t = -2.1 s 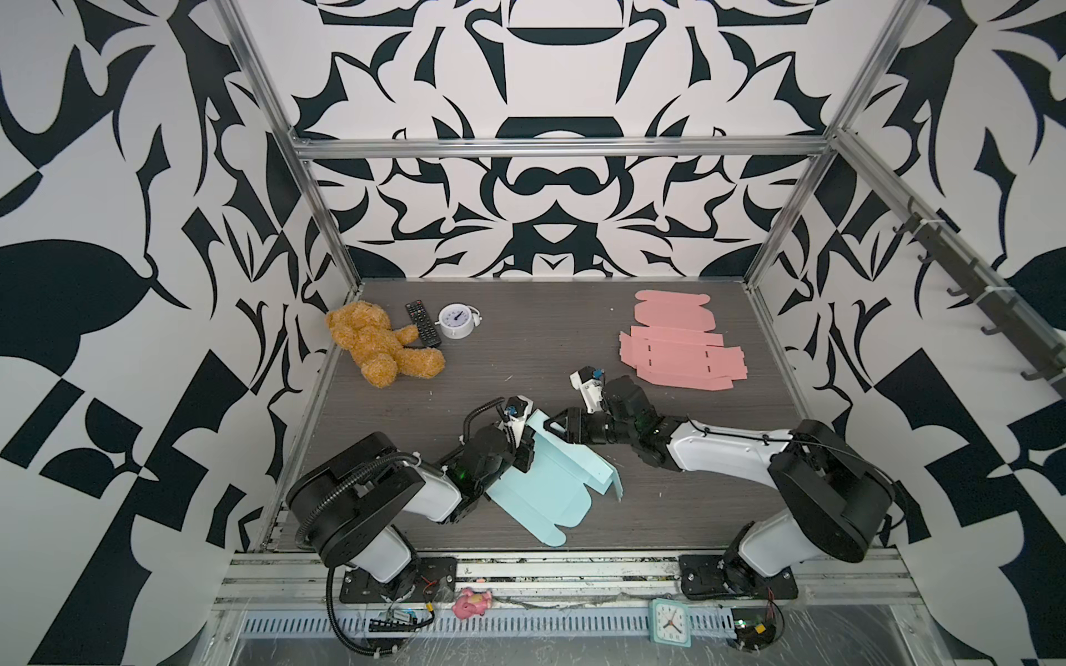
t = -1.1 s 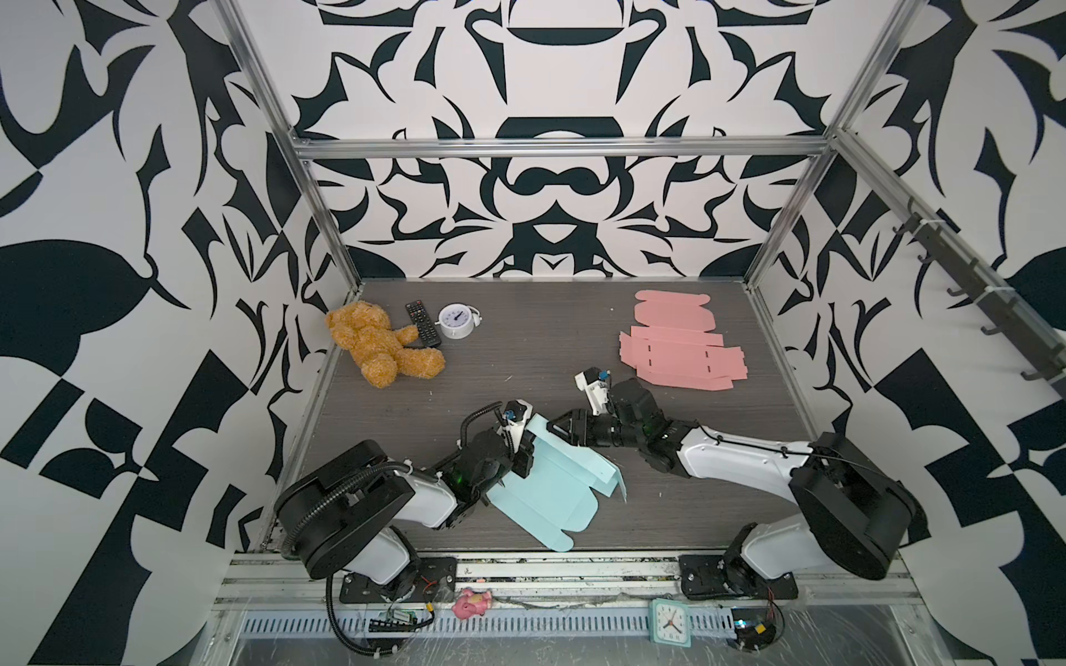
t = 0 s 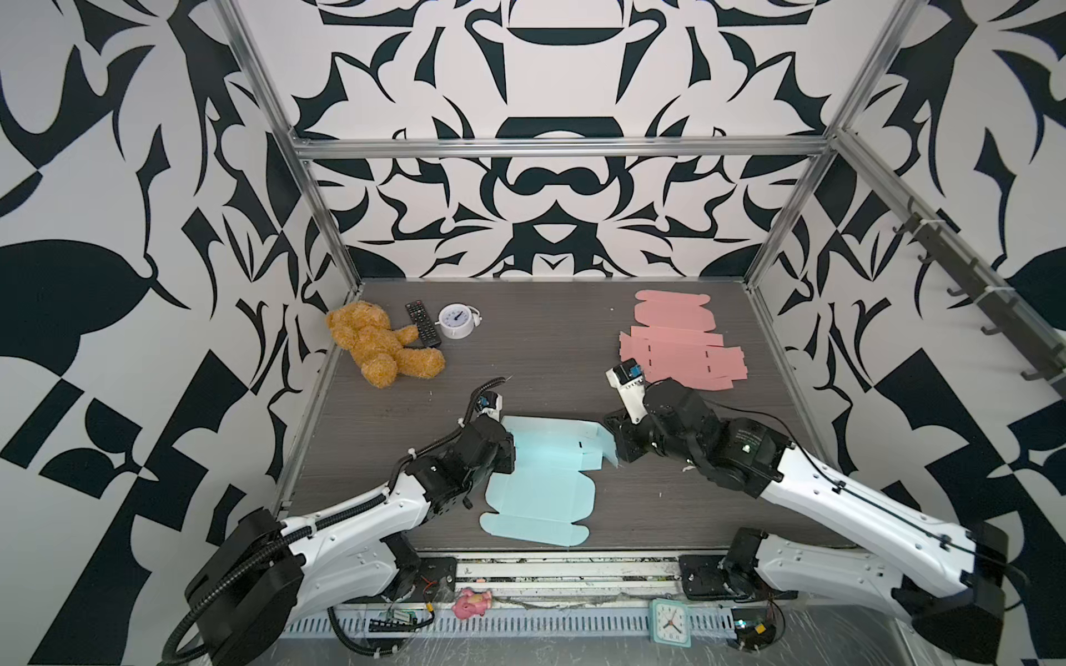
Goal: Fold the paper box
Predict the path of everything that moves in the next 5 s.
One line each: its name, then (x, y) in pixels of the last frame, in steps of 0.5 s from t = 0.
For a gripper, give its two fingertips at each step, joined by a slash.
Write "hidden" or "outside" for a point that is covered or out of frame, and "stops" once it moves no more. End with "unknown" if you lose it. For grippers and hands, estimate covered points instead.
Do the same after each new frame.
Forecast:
robot's right gripper: (603, 420)/(605, 419) (592, 427)/(593, 427) (581, 432)/(581, 432) (567, 435)/(568, 435) (573, 435)/(574, 435) (600, 444)/(601, 444) (604, 454)/(604, 454) (589, 453)/(590, 452) (587, 447)/(588, 446) (576, 446)/(577, 445) (577, 448)/(577, 447)

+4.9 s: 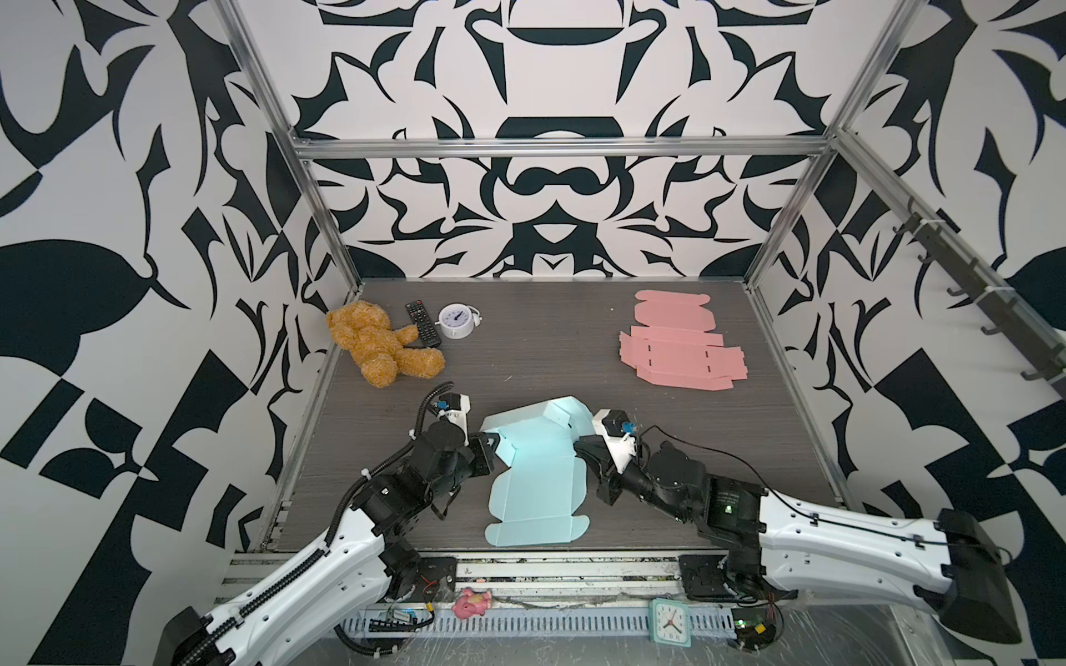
light blue paper box: (541, 470) (535, 467) (522, 463) (520, 469) (522, 477) (524, 481) (523, 481) (519, 480) (513, 478) stops
robot's left gripper: (496, 437)/(498, 437) (486, 436)/(489, 435) (475, 439)/(477, 439) (477, 441)/(480, 441) (485, 444)/(488, 443) (489, 447)/(492, 447) (490, 447)/(493, 446) (486, 445)/(488, 444) (476, 444)/(479, 443) stops
robot's right gripper: (574, 446)/(575, 446) (589, 452)/(589, 451) (602, 440)/(602, 439) (588, 437)/(596, 428) (583, 442)/(589, 432) (578, 448)/(582, 438) (569, 450)/(573, 441) (553, 454)/(559, 445) (540, 450)/(550, 438) (528, 439)/(538, 431) (524, 432)/(536, 423)

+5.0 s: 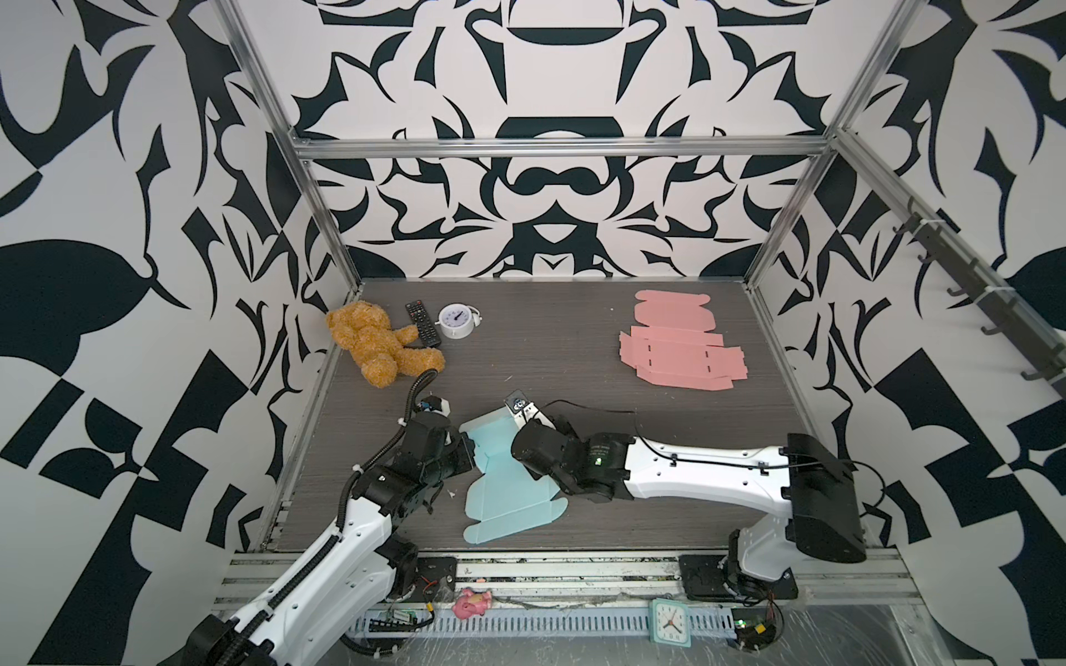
robot's right gripper: (524, 432)/(536, 423) (526, 425)/(538, 416) (529, 417)/(539, 409) (535, 409)/(543, 403) (539, 403)/(544, 399) (542, 403)/(547, 399) (540, 398)/(542, 396) (542, 402)/(548, 397) (539, 401)/(543, 397) (527, 420)/(543, 407) (524, 433)/(553, 413)

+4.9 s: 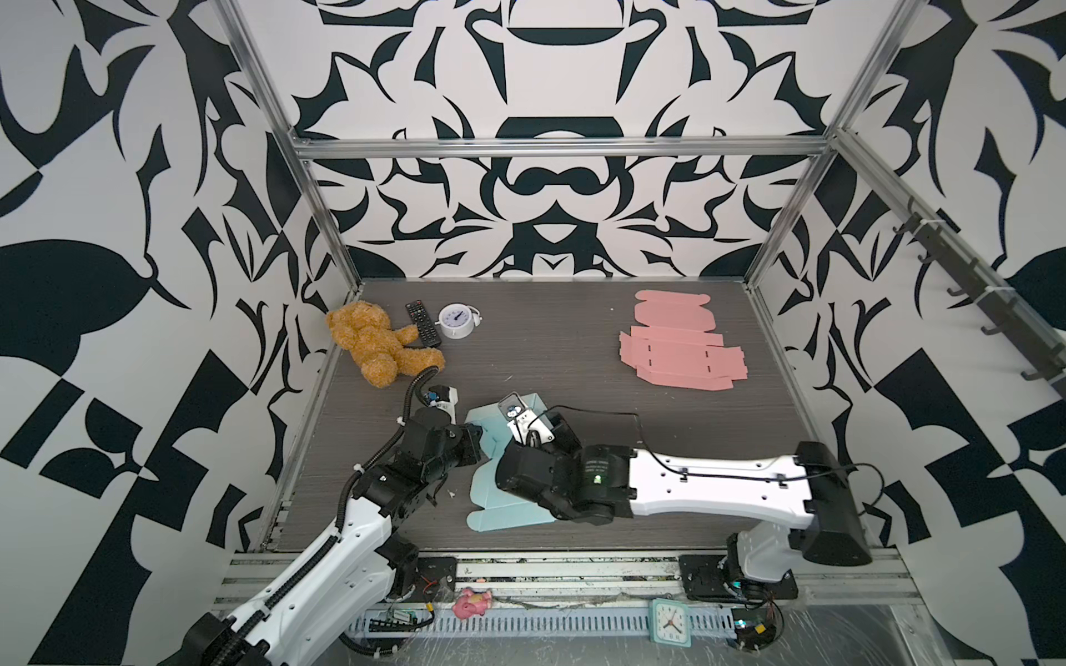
light blue paper box: (516, 465) (530, 475) (536, 483) (545, 486) (545, 485) (541, 480) (536, 478) stops
robot's left gripper: (478, 430)/(481, 430) (498, 427)/(501, 428) (512, 432)/(514, 433) (525, 435)/(528, 436) (526, 430)/(529, 432) (527, 423)/(531, 425) (522, 423)/(530, 427) (513, 433)/(526, 437) (505, 442)/(520, 447) (497, 453)/(513, 457) (492, 455)/(509, 458)
robot's right gripper: (518, 433)/(546, 413) (546, 425)/(573, 410) (552, 410)/(578, 394) (538, 424)/(564, 410) (529, 436)/(553, 425) (532, 436)/(554, 427) (544, 442)/(568, 432) stops

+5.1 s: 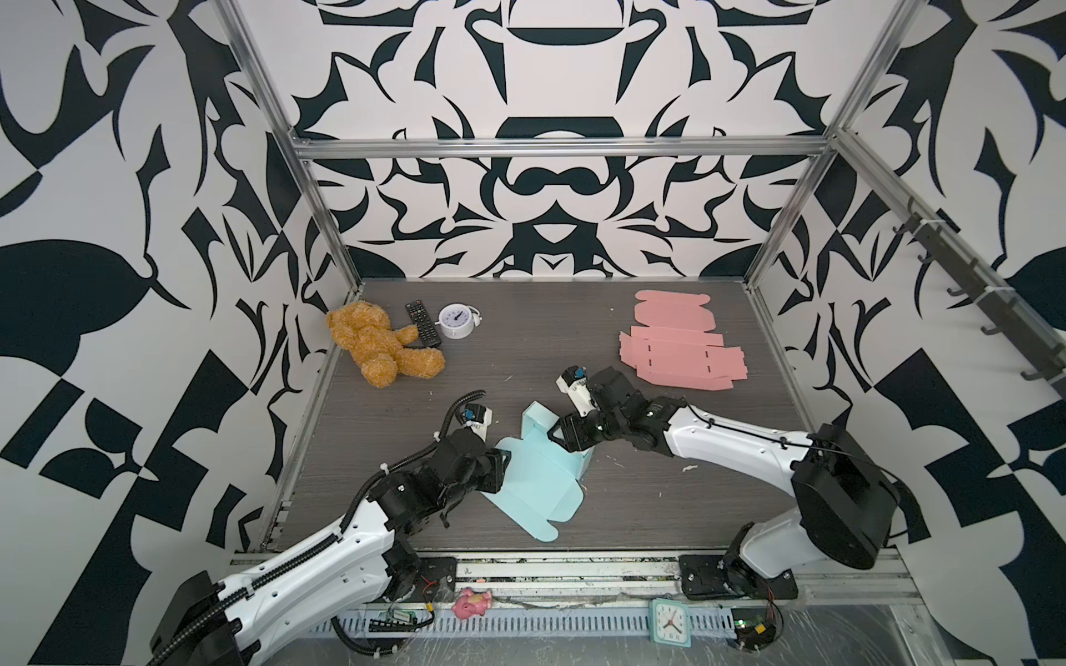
light blue paper box: (540, 470) (545, 461) (550, 452) (551, 443) (555, 439) (557, 438) (557, 439) (553, 441) (547, 440) (542, 441) (540, 445)
robot's left gripper: (493, 452)/(510, 455) (493, 446)/(510, 449) (489, 443)/(514, 446) (481, 451)/(513, 451) (505, 450)/(525, 448) (516, 443)/(526, 441) (517, 443)/(522, 442) (515, 441)/(517, 440) (508, 435)/(510, 434) (509, 427)/(511, 427) (517, 435)/(519, 436)
robot's right gripper: (549, 434)/(568, 426) (555, 425)/(572, 420) (565, 416)/(580, 414) (570, 418)/(584, 418) (572, 419)/(587, 419) (572, 421)/(589, 421) (573, 423)/(598, 421) (587, 432)/(615, 426) (600, 433)/(630, 424) (598, 427)/(625, 415) (582, 427)/(603, 395)

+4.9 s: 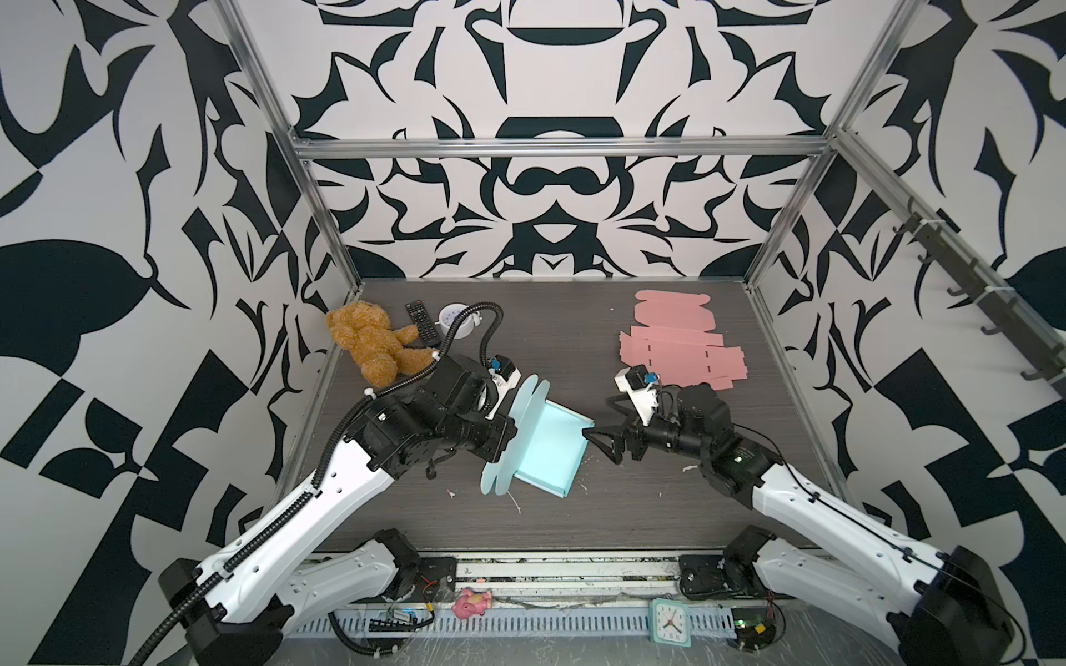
light blue paper box: (538, 441) (544, 454) (549, 462) (551, 465) (551, 468) (550, 468) (547, 467) (552, 462) (554, 453) stops
robot's left gripper: (513, 431)/(515, 432) (522, 444)/(523, 445) (530, 445)/(531, 446) (532, 450)/(533, 451) (530, 449)/(531, 450) (529, 446)/(530, 447) (523, 440)/(531, 448) (499, 430)/(536, 458) (487, 423)/(528, 442) (480, 428)/(521, 437) (494, 428)/(527, 434)
robot's right gripper: (584, 430)/(606, 402) (572, 438)/(587, 399) (566, 440)/(574, 400) (566, 437)/(571, 410) (567, 431)/(569, 419) (567, 426)/(568, 421) (569, 422)/(569, 421) (575, 422)/(576, 421) (584, 423)/(584, 422) stops

